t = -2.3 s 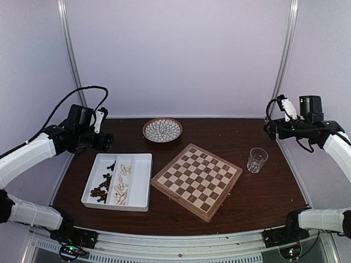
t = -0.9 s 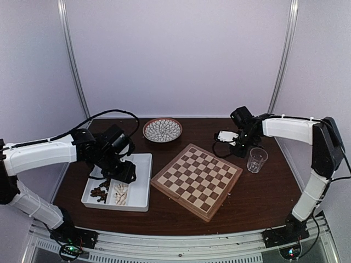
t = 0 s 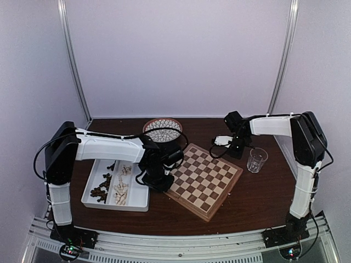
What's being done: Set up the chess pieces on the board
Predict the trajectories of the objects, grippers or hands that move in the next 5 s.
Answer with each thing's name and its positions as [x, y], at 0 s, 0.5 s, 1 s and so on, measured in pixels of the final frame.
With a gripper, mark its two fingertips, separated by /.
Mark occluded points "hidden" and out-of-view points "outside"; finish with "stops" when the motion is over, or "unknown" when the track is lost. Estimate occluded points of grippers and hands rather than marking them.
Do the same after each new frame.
robot's left gripper: [162, 191]/[162, 191] [160, 189]/[163, 190] [161, 185]/[165, 187] [161, 183]/[166, 185] [141, 162]/[160, 170] [109, 170]/[126, 177] [106, 180]/[120, 182] [114, 187]/[124, 186] [114, 190]/[123, 188] [115, 190]/[122, 188] [118, 191]/[123, 190]
robot's right gripper: [232, 155]/[232, 155] [236, 169]/[236, 169] [233, 179]/[234, 178] [237, 180]/[237, 180] [246, 183]/[246, 183] [242, 191]/[242, 191] [243, 183]/[244, 178] [244, 184]/[247, 175] stops

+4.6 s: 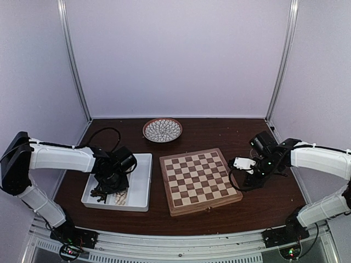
tall white chess piece: [121, 190] [122, 183] [126, 176] [150, 169] [172, 171] [180, 172] [183, 172] [183, 172] [189, 172] [215, 178] [231, 183]
robot's left gripper: [116, 190]/[122, 188] [118, 190]/[122, 189] [124, 173]/[127, 173] [162, 171]/[164, 172] [180, 172]/[182, 174] [185, 174]/[186, 176] [188, 171]/[189, 173] [187, 171]/[189, 173] [173, 166]/[182, 179] [131, 159]/[143, 170] [128, 156]/[143, 165]
robot's right gripper: [244, 185]/[246, 176] [244, 186]/[246, 177] [242, 183]/[245, 174] [215, 146]/[217, 140] [196, 151]/[196, 149] [188, 160]/[188, 159] [187, 163]/[186, 162] [186, 164]/[186, 164] [192, 161]/[192, 161] [211, 168]/[212, 167] [231, 180]/[231, 180]

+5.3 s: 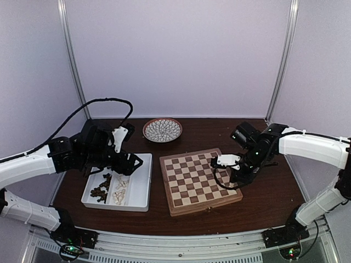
tall white chess piece: [235, 185] [224, 188] [216, 192] [211, 194] [203, 196] stops
robot's left gripper: [127, 154]/[142, 162] [123, 153]/[139, 160] [121, 154]/[137, 162] [120, 155]/[136, 162] [119, 155]/[135, 163] [119, 156]/[135, 163] [119, 157]/[135, 163] [119, 157]/[135, 164] [120, 158]/[136, 164] [106, 162]/[119, 166] [112, 180]/[122, 182]
robot's right gripper: [231, 181]/[231, 180] [222, 186]/[222, 185] [214, 189]/[214, 188] [209, 192]/[209, 191] [201, 194]/[201, 193] [199, 192]/[199, 191] [199, 192]/[199, 191] [200, 193]/[200, 190] [201, 192]/[201, 187] [216, 161]/[217, 158] [238, 159]/[240, 156]

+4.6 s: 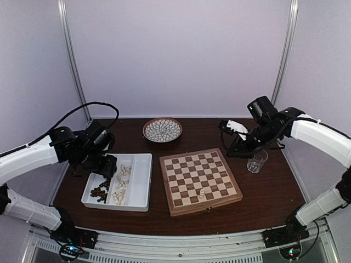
robot's left gripper: [103, 167]/[116, 170] [115, 181]/[124, 183] [117, 182]/[127, 186] [120, 182]/[127, 185] [117, 182]/[124, 185] [117, 183]/[124, 186] [115, 190]/[121, 193] [117, 190]/[120, 191] [117, 170]/[120, 171] [120, 179]/[125, 182] [122, 181]/[126, 184]
robot's right gripper: [226, 156]/[227, 153] [238, 158]/[240, 154] [237, 159]/[239, 156] [237, 160]/[239, 156] [236, 161]/[238, 157] [236, 161]/[238, 157] [236, 161]/[238, 157] [236, 161]/[238, 157] [235, 161]/[236, 157] [231, 163]/[232, 159] [232, 164]/[233, 160]

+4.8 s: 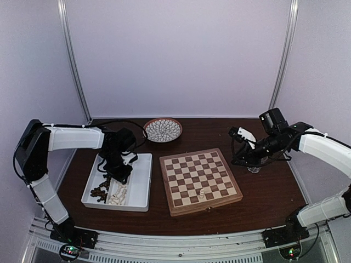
white chess pawn: [124, 184] hidden hidden hidden [171, 175] [175, 170] [177, 170] [178, 171] hidden hidden hidden
robot's left gripper: [121, 180]/[125, 183] [122, 183]/[126, 185] [122, 178]/[124, 179] [149, 162]/[150, 163] [171, 178]/[171, 179] [175, 173]/[175, 174] [178, 176]/[177, 177] [179, 175]/[178, 176] [167, 169]/[168, 174] [147, 167]/[150, 172] [146, 168]/[150, 173]
robot's right gripper: [232, 163]/[233, 159] [232, 163]/[233, 159] [232, 163]/[233, 159] [205, 157]/[205, 153] [194, 169]/[190, 160] [185, 175]/[180, 165] [180, 174]/[175, 165] [180, 173]/[178, 171] [186, 176]/[185, 174] [215, 171]/[215, 169] [228, 179]/[228, 178]

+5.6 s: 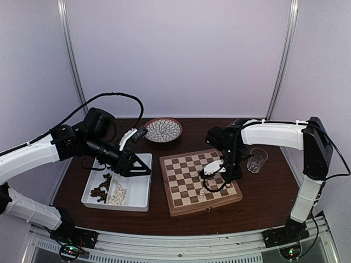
slender white chess piece: [118, 186] [118, 186] [118, 186] [118, 186] [118, 186] [118, 188] [118, 189] [118, 189] hidden [131, 175] [136, 162]
robot's left gripper: [146, 168]/[150, 173] [146, 169]/[150, 173] [146, 169]/[151, 174] [127, 171]/[135, 174] [111, 181]/[119, 184] [117, 186]/[122, 188] [115, 189]/[122, 192] [116, 188]/[121, 191] [118, 176]/[124, 178] [130, 178]/[134, 178] [137, 162]/[138, 161]
robot's right gripper: [228, 182]/[228, 180] [229, 181]/[228, 180] [229, 183]/[228, 178] [227, 159]/[227, 154] [228, 168]/[229, 163] [228, 168]/[228, 164] [228, 169]/[228, 165] [228, 169]/[228, 165] [226, 168]/[227, 164] [207, 167]/[207, 163] [156, 159]/[157, 153]

